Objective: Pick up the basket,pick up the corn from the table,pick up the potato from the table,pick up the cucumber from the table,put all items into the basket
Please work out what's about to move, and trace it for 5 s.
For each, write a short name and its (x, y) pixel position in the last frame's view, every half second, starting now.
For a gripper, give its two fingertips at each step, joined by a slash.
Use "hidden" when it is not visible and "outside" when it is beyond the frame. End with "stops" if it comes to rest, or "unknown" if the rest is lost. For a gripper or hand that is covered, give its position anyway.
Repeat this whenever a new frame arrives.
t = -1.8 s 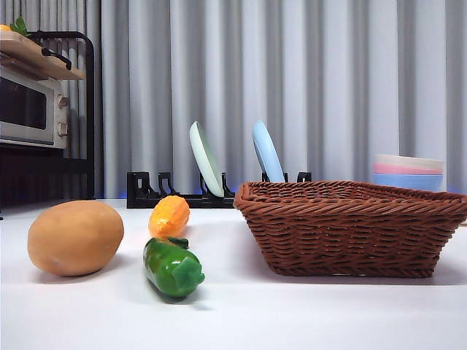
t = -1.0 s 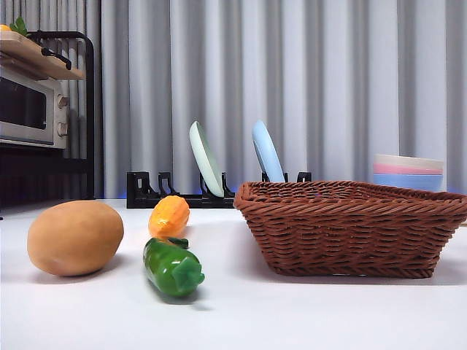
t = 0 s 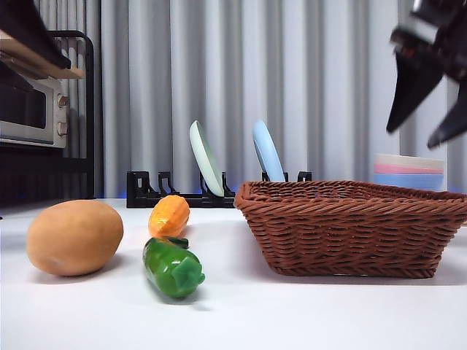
brown wicker basket: (352, 227) (360, 205) (368, 162) (373, 64) (374, 66) (336, 123) (261, 111) (264, 108) (298, 112) (306, 112) (305, 112)
orange-yellow corn cob: (169, 218) (169, 218) (169, 218) (169, 218) (167, 219) (168, 2) (248, 87) (282, 100) (302, 108) (310, 109) (309, 109)
tan potato: (76, 238) (76, 238) (76, 238) (76, 238) (76, 238) (76, 238) (76, 238) (76, 238) (76, 238) (75, 236) (50, 176)
left gripper: (31, 90)/(67, 67) (72, 101)/(107, 74) (110, 131)/(149, 105) (141, 217)/(194, 205) (156, 213)/(187, 208) outside (232, 87)/(274, 83) outside (32, 79)/(111, 63) (46, 221)/(136, 224) (11, 174)/(95, 182)
right gripper: (389, 132)/(429, 146) (390, 147)/(412, 156) (396, 135)/(404, 139) (414, 38)/(422, 42) (415, 39)/(423, 43) (359, 102)/(367, 106) (301, 95)/(310, 98) (308, 88)/(316, 92) (336, 96)/(345, 99) (344, 97)/(352, 100) (343, 97)/(351, 100)

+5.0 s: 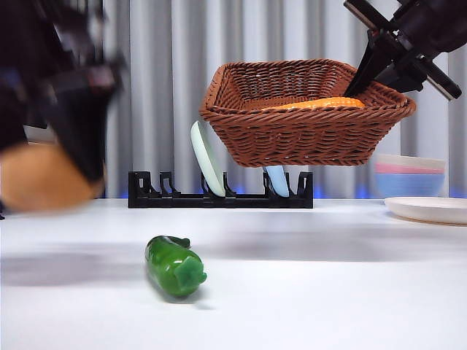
brown wicker basket: (306, 112) (278, 112) (266, 117) (278, 114) (299, 108) (306, 107) (305, 107) (291, 107) (262, 110) (265, 119) (251, 187)
orange-yellow corn cob: (310, 109) (289, 106) (283, 106) (290, 107) (307, 104) (315, 102) (314, 102) (300, 101) (273, 98) (280, 108) (264, 173)
tan potato: (50, 176) hidden (235, 92) (252, 94) (272, 91) (280, 89) (279, 89) (264, 87) (232, 84) (239, 96) (235, 164)
green cucumber: (173, 266) (173, 266) (173, 266) (173, 266) (173, 266) (161, 267) (148, 268) hidden (225, 39) (230, 98) hidden
left gripper: (11, 174)/(95, 182) outside (192, 89)/(261, 66) outside (96, 172)/(196, 148) (106, 220)/(175, 214) (117, 270)/(153, 283) outside (204, 79)/(220, 76) (192, 32)/(244, 18) outside
right gripper: (344, 97)/(352, 100) (317, 93)/(326, 96) (307, 93)/(315, 96) (317, 94)/(326, 97) (336, 92)/(344, 95) (343, 91)/(351, 94) (342, 91)/(351, 94) (329, 90)/(338, 93) (305, 86)/(314, 89) (306, 94)/(315, 97) (288, 139)/(323, 156)

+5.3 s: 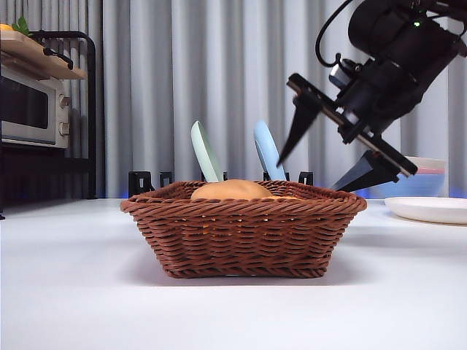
right gripper: (277, 166)/(328, 192) (317, 4)/(355, 41) outside (435, 7)/(440, 12) (449, 21)/(452, 27) (448, 24)/(452, 30) (447, 26)/(452, 32) (447, 27)/(451, 33) (447, 26)/(452, 33) (447, 26)/(452, 33) outside

